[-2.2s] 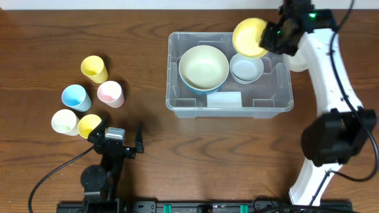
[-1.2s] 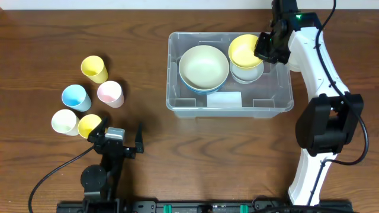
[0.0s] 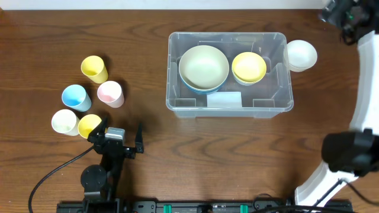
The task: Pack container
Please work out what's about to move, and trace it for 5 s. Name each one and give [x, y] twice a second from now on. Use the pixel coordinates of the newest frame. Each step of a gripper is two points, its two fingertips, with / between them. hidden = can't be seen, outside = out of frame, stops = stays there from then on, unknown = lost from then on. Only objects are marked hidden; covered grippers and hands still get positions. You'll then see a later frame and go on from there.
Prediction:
small white bowl: [300, 56] [300, 56] [301, 58] [302, 65] [272, 57] [243, 49] [250, 53] [253, 61] [253, 67] stops
robot's right gripper: [332, 15]/[361, 35] [304, 61]/[324, 77] [309, 72]/[315, 77] [335, 70]/[335, 70] [327, 4]/[327, 4] [260, 54]/[260, 54] [272, 55]/[272, 55] [265, 65]/[268, 66] [251, 60]/[277, 67] [298, 13]/[332, 28] [331, 61]/[356, 84]

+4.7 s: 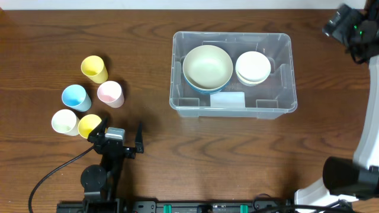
yellow cup: [92, 127] [92, 127] [92, 127] [92, 127] [92, 127] [92, 127] [92, 127] [92, 127] [92, 127] [95, 132] [102, 136]
robot's left gripper: [108, 117]/[140, 122] [108, 117]/[140, 122] [108, 117]/[140, 122] [113, 111]/[145, 120] [118, 69]/[150, 84] [85, 87]/[115, 76] [92, 115]/[119, 101] [83, 128]/[110, 112] [90, 134]/[115, 119] [101, 134]/[115, 126] [112, 133]/[113, 133]
robot's right gripper: [336, 28]/[367, 51] [328, 69]/[351, 91] [319, 81]/[341, 103] stops

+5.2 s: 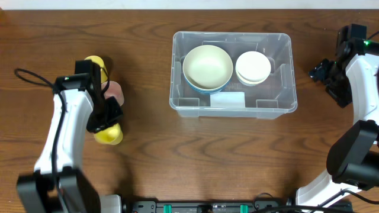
yellow cup: [108, 132] [110, 133] [110, 133] [112, 126] [125, 96] [139, 65] hidden hidden hidden [192, 96] [191, 95]
robot's left gripper: [114, 122]/[114, 122] [116, 94]/[131, 90] [110, 119]/[126, 114] [115, 135]/[128, 129] [125, 138]/[126, 138] [131, 79]/[131, 78] [197, 65]/[198, 65] [199, 84]/[200, 84] [200, 92]/[201, 92] [198, 97]/[199, 97] [198, 93]/[198, 93]

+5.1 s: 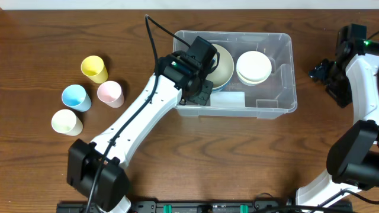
robot's left gripper: [198, 94]/[198, 94] [198, 96]/[199, 96] [199, 96]/[201, 97] [196, 94]/[201, 96] [114, 54]/[132, 53] [116, 84]/[128, 82] [121, 93]/[132, 90] [128, 92]/[128, 91] [179, 64]/[179, 64] [194, 82]/[194, 82] [196, 94]/[197, 94]

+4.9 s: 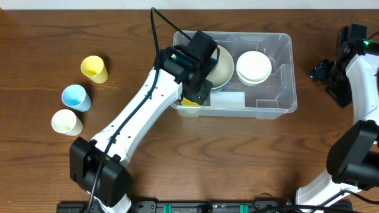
off-white cup: [67, 122] [67, 122] [67, 122] [67, 122] [67, 122] [67, 122] [67, 122] [69, 123] [73, 124] [67, 126] [64, 93]
robot's left gripper: [196, 93]/[196, 93] [191, 91]/[201, 97] [162, 75]/[191, 85] [56, 101]/[84, 80] [56, 143]/[68, 116] [61, 144]/[71, 116] [64, 144]/[73, 118] [67, 141]/[73, 125] [72, 138]/[72, 137] [63, 138]/[63, 137] [63, 101]/[64, 100]

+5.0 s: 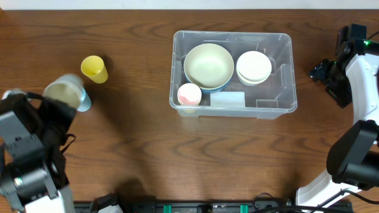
small yellow bowl: [254, 68] [254, 68] [254, 68] [254, 68] [253, 69] [249, 73] stops
small white bowl: [254, 66] [254, 66] [254, 66] [254, 66] [253, 67] [249, 72] stops
clear plastic bin: [233, 75] [233, 75] [233, 75] [233, 75] [232, 75] [226, 77] stops
yellow cup: [189, 99] [189, 99] [189, 99] [189, 99] [189, 99] [181, 96] stops
pink cup: [189, 96] [189, 96] [189, 96] [189, 96] [189, 96] [180, 93] stops
off-white cup: [64, 93] [152, 80] [163, 85] [175, 89] [188, 93] [180, 90] stops
light blue cup: [76, 98] hidden hidden hidden [76, 98] [76, 98] hidden hidden [74, 104] [70, 97] [54, 70]
robot's left gripper: [63, 101]/[64, 100] [143, 79]/[144, 79] [174, 82]/[175, 82] [174, 87]/[175, 87] [172, 90]/[178, 91] [156, 80]/[179, 82] [93, 73]/[122, 62] [51, 120]/[67, 94] [64, 125]/[74, 110] [67, 112]/[67, 112] [63, 72]/[63, 72]

